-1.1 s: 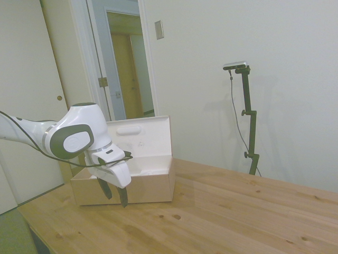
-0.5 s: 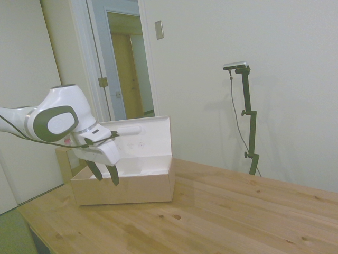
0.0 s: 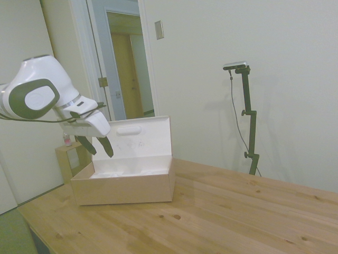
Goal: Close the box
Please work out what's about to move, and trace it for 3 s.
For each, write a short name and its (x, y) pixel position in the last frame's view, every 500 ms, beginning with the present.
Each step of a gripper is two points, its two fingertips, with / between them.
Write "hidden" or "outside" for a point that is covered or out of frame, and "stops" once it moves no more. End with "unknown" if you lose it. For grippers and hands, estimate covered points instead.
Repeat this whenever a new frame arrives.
gripper: (109, 154)/(94, 152) (110, 128)/(94, 127) (117, 107)/(102, 109) (129, 105)/(114, 108) (140, 109)/(126, 112) (148, 115)/(134, 118) (149, 115)/(135, 119)

